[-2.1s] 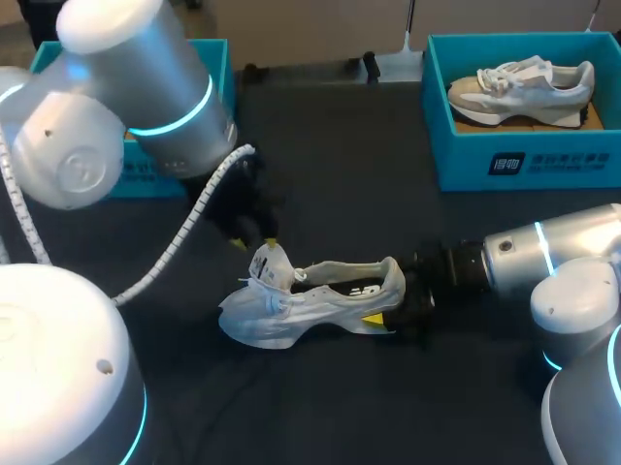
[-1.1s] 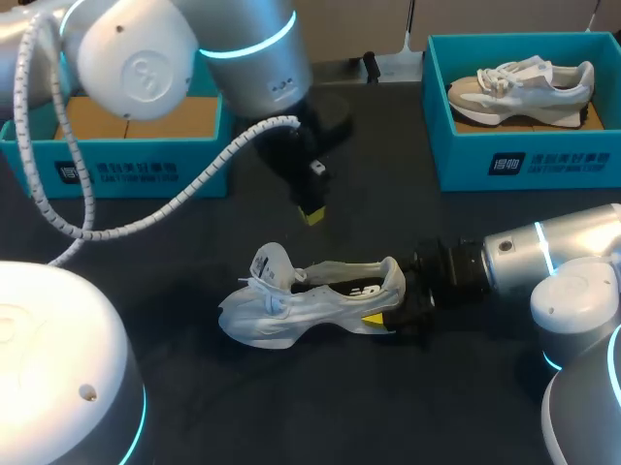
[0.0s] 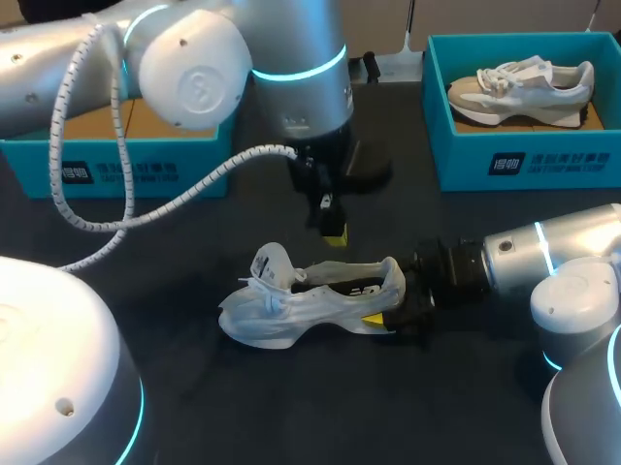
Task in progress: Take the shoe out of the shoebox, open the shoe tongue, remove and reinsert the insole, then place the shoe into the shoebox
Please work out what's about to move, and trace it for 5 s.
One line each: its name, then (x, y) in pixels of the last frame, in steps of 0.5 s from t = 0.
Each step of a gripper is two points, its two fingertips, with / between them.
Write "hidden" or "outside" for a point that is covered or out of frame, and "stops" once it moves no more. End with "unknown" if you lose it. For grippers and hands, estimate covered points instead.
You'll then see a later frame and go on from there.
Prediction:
robot's left gripper: (339, 243)/(339, 244) (339, 255)/(339, 256) (344, 267)/(344, 267) (356, 283)/(356, 284) (350, 294)/(350, 295) (335, 307)/(335, 307) (324, 314)/(324, 314) (318, 306)/(316, 320) (325, 305)/(322, 324) (325, 301)/(324, 320) (325, 301)/(325, 303)

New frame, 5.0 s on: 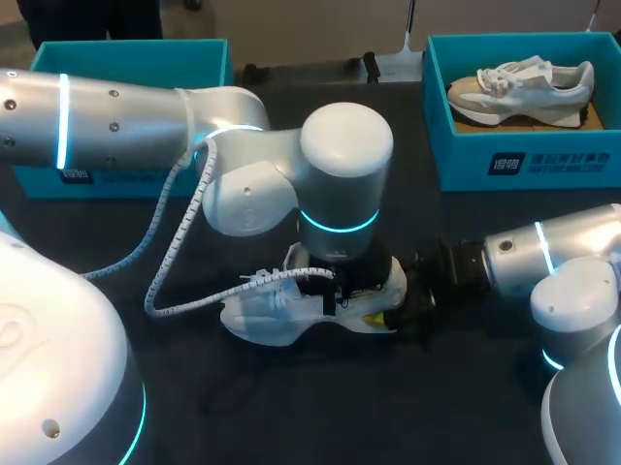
blue and black insole: (315, 304) (315, 302) (315, 299) (315, 296) (315, 295) (315, 295) (315, 295) (316, 295) (317, 293) (318, 287) (322, 281)
robot's left gripper: (325, 301)/(325, 303) (328, 296)/(328, 297) (330, 284)/(330, 286) (319, 276)/(319, 277) (318, 277)/(318, 279) (337, 266)/(337, 283) (340, 272)/(339, 273) (341, 265)/(339, 284) (350, 273)/(349, 279) (340, 271)/(340, 273) (348, 258)/(348, 260)

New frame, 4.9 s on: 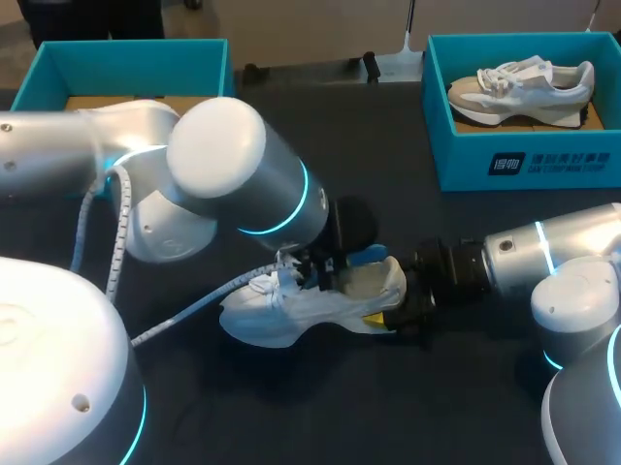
blue and black insole: (319, 282) (331, 278) (335, 277) (335, 277) (335, 278) (335, 278) (337, 277) (339, 275) (359, 263) (384, 237) (410, 189)
robot's left gripper: (343, 260)/(344, 262) (368, 257)/(369, 267) (364, 254)/(366, 279) (355, 258)/(359, 282) (359, 255)/(367, 284) (355, 255)/(365, 286) (356, 263)/(365, 288) (359, 269)/(360, 273) (383, 251)/(384, 254) (419, 218)/(420, 221) (441, 173)/(441, 176)

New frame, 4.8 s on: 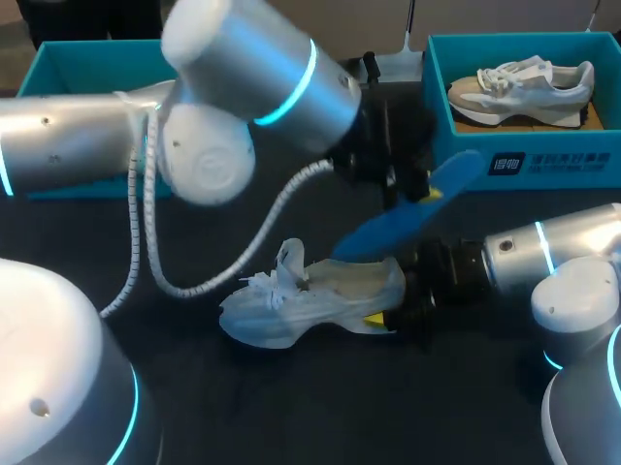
blue and black insole: (407, 209) (414, 158) (406, 149) (380, 135) (354, 120) (323, 111) (299, 119) (290, 125) (284, 122) (278, 120) (278, 120)
robot's left gripper: (435, 194)/(436, 196) (437, 142)/(436, 145) (427, 130)/(427, 132) (395, 80)/(394, 82) (356, 84)/(356, 87) (329, 84)/(328, 87) (292, 95)/(292, 99) (281, 93)/(280, 96) (274, 92)/(273, 95) stops
robot's right gripper: (364, 320)/(362, 284) (364, 320)/(363, 284) (364, 320)/(362, 284) (364, 320)/(363, 284) (364, 320)/(362, 284) (364, 320)/(362, 284) (364, 320)/(362, 284) (364, 320)/(362, 284) (364, 320)/(362, 284) (373, 321)/(372, 278) (381, 313)/(380, 269)

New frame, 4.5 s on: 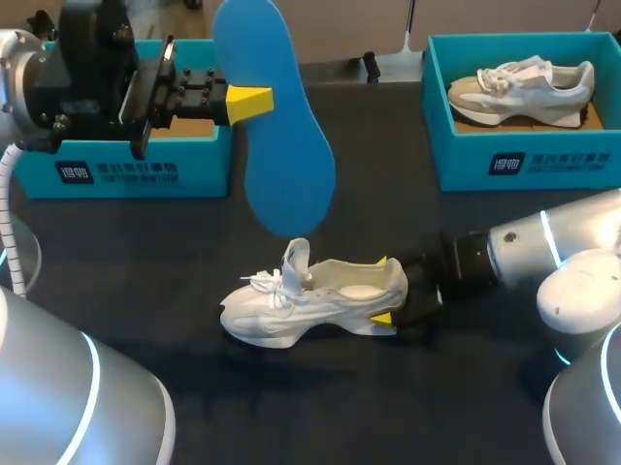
robot's right gripper: (373, 321)/(372, 278) (381, 313)/(380, 269) (376, 309)/(377, 265) (368, 299)/(370, 255) (358, 293)/(366, 250) (355, 292)/(364, 248) (339, 280)/(348, 236) (328, 289)/(338, 248) (336, 296)/(345, 262) (340, 288)/(342, 277) (339, 284)/(339, 283)

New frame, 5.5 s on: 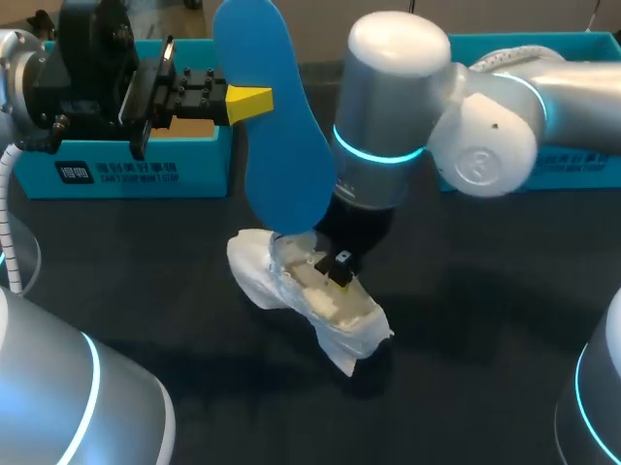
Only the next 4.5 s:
white sneaker: (309, 292) (317, 289) (324, 286) (331, 284) (331, 285) stops
robot's right gripper: (341, 290)/(342, 289) (344, 293)/(346, 291) (345, 309)/(348, 308) (349, 303)/(351, 303) (351, 300)/(353, 300) (352, 306)/(354, 306) (339, 301)/(358, 302) (344, 277)/(386, 282) (360, 244)/(401, 256) (388, 192)/(415, 216)

